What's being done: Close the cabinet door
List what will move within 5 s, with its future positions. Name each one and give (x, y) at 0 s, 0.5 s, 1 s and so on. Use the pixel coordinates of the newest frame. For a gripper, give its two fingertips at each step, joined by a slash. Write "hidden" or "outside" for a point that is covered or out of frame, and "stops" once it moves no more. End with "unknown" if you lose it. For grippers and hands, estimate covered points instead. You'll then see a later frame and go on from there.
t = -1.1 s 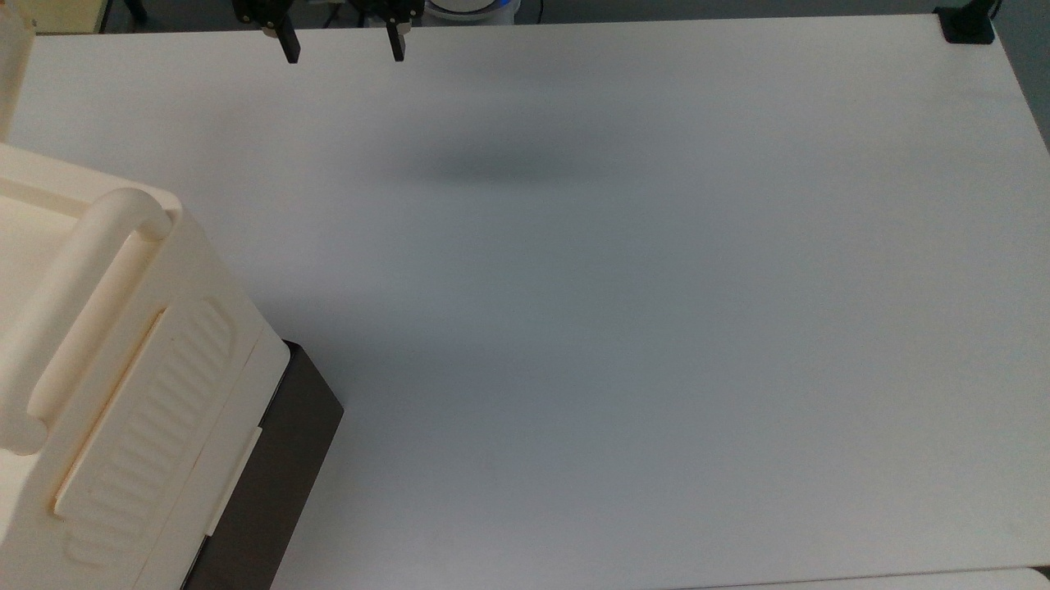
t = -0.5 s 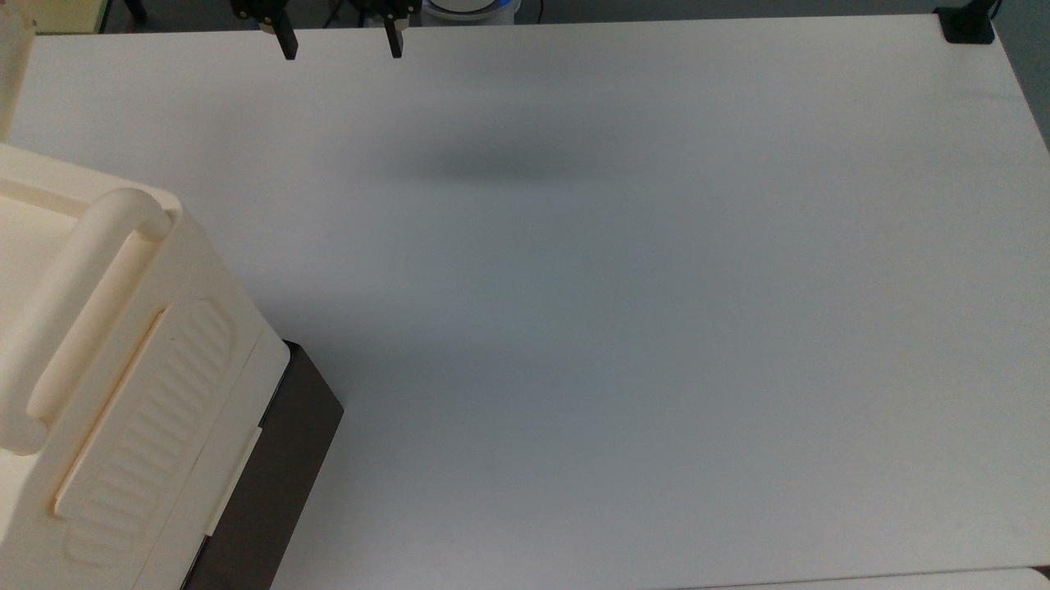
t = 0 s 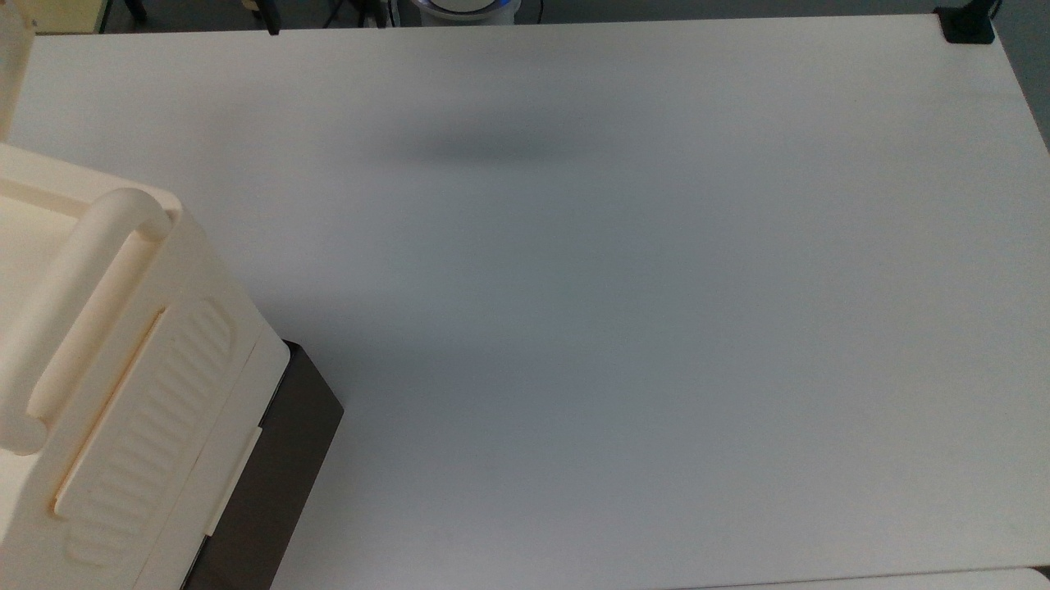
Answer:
cream cabinet door: (10, 69) (10, 69) (10, 69) (10, 69) (10, 69) (17, 67) (56, 94) (117, 143) hidden hidden hidden
black two-finger gripper: (274, 33)/(381, 26) outside outside outside outside outside outside (30, 157)/(59, 147) (59, 196)/(81, 187) (99, 205)/(117, 195) (195, 111)/(209, 103)

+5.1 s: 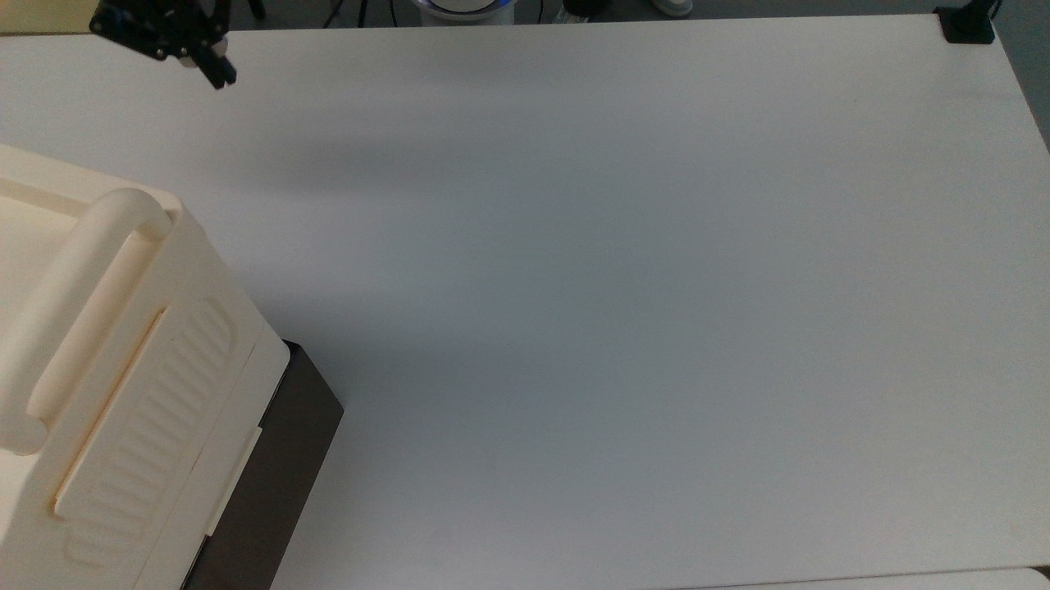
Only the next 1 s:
black two-finger gripper: (218, 85)/(231, 77) (278, 22)/(366, 12) (299, 26)/(405, 25)

